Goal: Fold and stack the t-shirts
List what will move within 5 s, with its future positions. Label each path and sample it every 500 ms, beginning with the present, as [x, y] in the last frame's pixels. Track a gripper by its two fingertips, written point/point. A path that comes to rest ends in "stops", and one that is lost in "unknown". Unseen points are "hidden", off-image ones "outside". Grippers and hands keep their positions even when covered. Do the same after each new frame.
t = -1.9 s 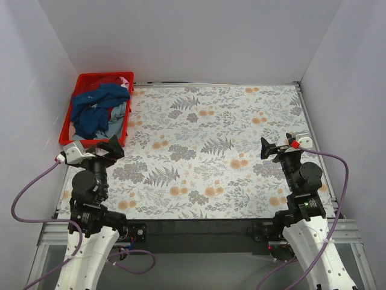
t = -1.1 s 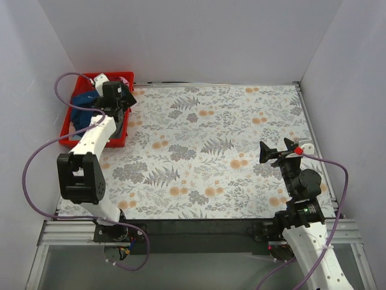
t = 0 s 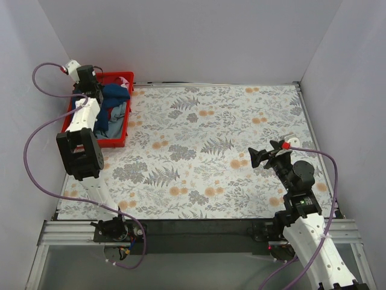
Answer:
navy blue Mickey Mouse t-shirt: [96, 109] [165, 92] [207, 102] [208, 135] [208, 135] [208, 135] [208, 135] [204, 137] [195, 142] stops
robot's left gripper: [94, 87]/[95, 86] [168, 32]/[170, 32] [155, 97]/[168, 95] [146, 150]/[160, 144] [161, 160]/[172, 156] [167, 162]/[178, 158] [177, 161]/[178, 161] [171, 170]/[172, 169] [166, 183]/[167, 183] [162, 183]/[164, 182] [155, 161]/[164, 158]
robot's right gripper: [249, 147]/[269, 141] [249, 140]/[269, 132] [244, 144]/[262, 134] [221, 153]/[234, 145] [203, 157]/[211, 149] [197, 159]/[203, 154] [200, 157]/[200, 157] [207, 118]/[207, 118] [196, 79]/[203, 72] [234, 112]/[245, 107] [242, 127]/[249, 128]

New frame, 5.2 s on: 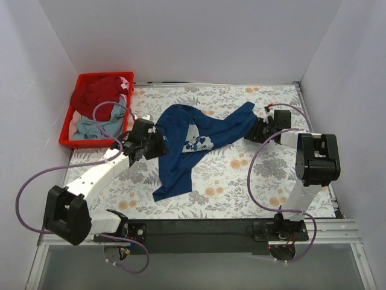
navy blue Mickey Mouse t-shirt: [192, 143] [192, 143] [192, 143] [198, 157] [199, 166] [199, 166] [199, 166] [198, 163] [198, 163] [199, 164] [202, 170]
robot's left gripper: [160, 154]/[168, 151] [164, 135]/[171, 133] [164, 134]/[168, 132] [157, 164]/[161, 162] [151, 153]/[162, 149] [174, 130]/[188, 131] [181, 134]/[182, 134] [155, 107]/[166, 106] [157, 132]/[168, 130] [159, 156]/[170, 154] [159, 172]/[169, 170]
robot's right gripper: [245, 138]/[250, 139] [246, 142]/[252, 144] [242, 128]/[247, 131] [253, 151]/[259, 155] [249, 147]/[258, 150] [231, 155]/[243, 154] [232, 159]/[243, 158] [232, 160]/[244, 159] [240, 143]/[252, 143] [245, 150]/[257, 152] [251, 158]/[264, 161]

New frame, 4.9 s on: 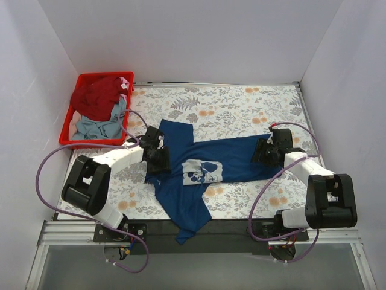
navy blue Mickey Mouse t-shirt: [202, 170] [202, 170] [202, 168] [196, 151] [195, 152] [195, 152] [196, 152] [199, 164] stops
robot's left gripper: [160, 174]/[171, 172] [162, 143]/[171, 141] [161, 144]/[169, 142] [158, 118]/[169, 115] [152, 128]/[165, 125] [153, 142]/[167, 139] [153, 156]/[167, 153] [154, 178]/[167, 173] [152, 120]/[163, 117] [153, 122]/[161, 121] [156, 122]/[163, 121]
robot's right gripper: [251, 160]/[264, 163] [249, 147]/[260, 149] [248, 147]/[258, 148] [246, 126]/[256, 128] [248, 129]/[259, 131] [255, 138]/[266, 141] [247, 146]/[258, 149] [252, 166]/[263, 170] [244, 159]/[256, 160] stops

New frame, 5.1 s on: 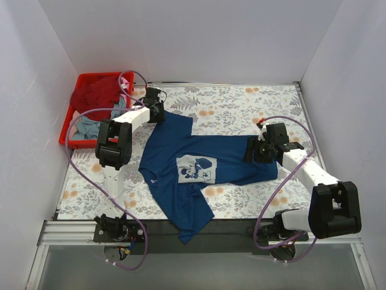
navy blue Mickey Mouse t-shirt: [199, 166] [199, 166] [199, 166] [199, 166] [199, 166] [198, 165] [195, 133] [190, 80] [186, 110] [200, 146] [205, 163]
robot's left gripper: [156, 122]/[163, 122] [160, 123]/[161, 123] [160, 124]/[161, 124] [160, 124]/[161, 124] [160, 124]/[161, 124] [159, 124]/[160, 124] [142, 71]/[143, 71] [90, 29]/[92, 28] [67, 9]/[70, 9] [151, 76]/[153, 76] [161, 107]/[163, 107]
robot's right gripper: [243, 160]/[255, 160] [244, 157]/[256, 157] [252, 140]/[263, 140] [267, 140]/[277, 140] [266, 137]/[274, 137] [266, 136]/[266, 136] [271, 82]/[271, 82] [303, 65]/[303, 65] [323, 61]/[323, 61] [279, 99]/[279, 99] [269, 120]/[269, 120]

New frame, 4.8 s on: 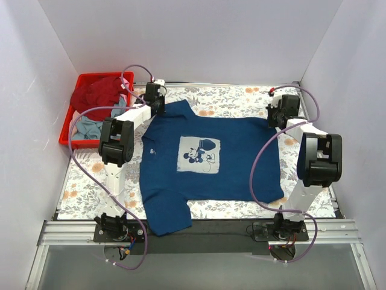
navy blue Mickey Mouse t-shirt: [205, 163] [206, 162] [207, 161] [211, 157] [211, 157] [211, 158] [211, 159] [211, 161] [211, 163] [210, 164] [210, 167]
robot's left gripper: [160, 109]/[162, 110] [163, 101]/[164, 101] [164, 100]/[165, 100] [166, 93]/[168, 93] [168, 93]/[169, 93] [166, 99]/[167, 99] [162, 98]/[163, 98] [160, 111]/[161, 111] [158, 115]/[160, 114] [157, 117]/[159, 116] [158, 131]/[160, 130]
robot's right gripper: [269, 120]/[269, 120] [273, 116]/[273, 116] [276, 115]/[276, 115] [283, 109]/[283, 109] [281, 111]/[281, 111] [284, 112]/[284, 112] [285, 119]/[285, 119] [288, 127]/[288, 127] [289, 131]/[289, 131] [289, 132]/[289, 132] [285, 140]/[286, 141]

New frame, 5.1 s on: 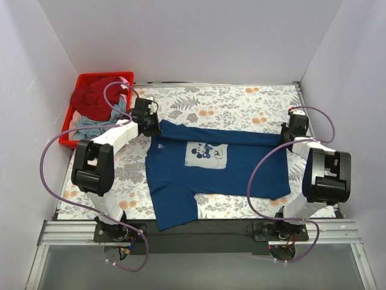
robot's left gripper: [159, 133]/[161, 133] [159, 138]/[160, 138] [157, 139]/[158, 138] [157, 139]/[158, 139] [156, 140]/[158, 139] [156, 140]/[158, 140] [156, 140]/[158, 140] [156, 140]/[157, 140] [156, 141]/[158, 141] [155, 141]/[156, 141] [153, 155]/[158, 154]
robot's right gripper: [283, 142]/[287, 143] [279, 132]/[288, 135] [268, 132]/[275, 134] [264, 139]/[270, 141] [265, 143]/[270, 144] [264, 152]/[268, 154] [226, 134]/[232, 134] [188, 128]/[192, 127] [183, 130]/[183, 129] [184, 134]/[184, 134] [185, 156]/[186, 155]

